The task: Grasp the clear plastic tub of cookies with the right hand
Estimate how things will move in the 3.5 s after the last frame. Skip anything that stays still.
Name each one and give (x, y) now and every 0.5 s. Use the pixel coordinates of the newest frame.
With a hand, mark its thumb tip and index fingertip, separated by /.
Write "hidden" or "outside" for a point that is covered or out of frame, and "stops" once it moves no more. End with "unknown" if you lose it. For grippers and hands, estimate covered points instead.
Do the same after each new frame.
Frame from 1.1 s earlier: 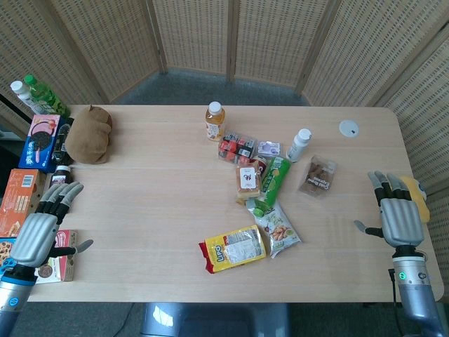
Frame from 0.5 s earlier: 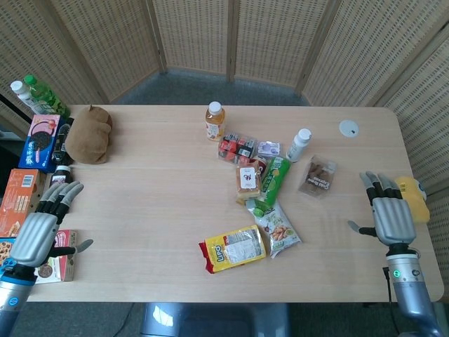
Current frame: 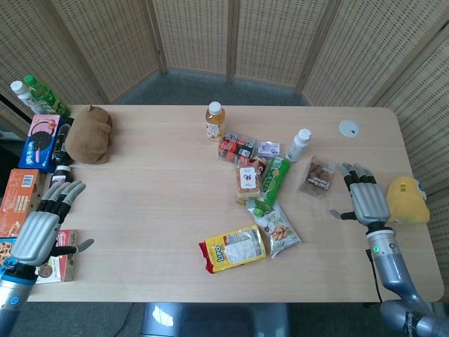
clear plastic tub of cookies: (318, 176) (318, 176) (318, 176) (318, 176) (319, 175) (322, 173) (326, 164) (333, 148)
right hand: (330, 211)/(339, 164) (320, 202)/(327, 160) (317, 197)/(321, 156) (320, 194)/(321, 152) (321, 193)/(322, 150) (322, 191)/(324, 147) (323, 181)/(329, 136) (330, 167)/(338, 118)

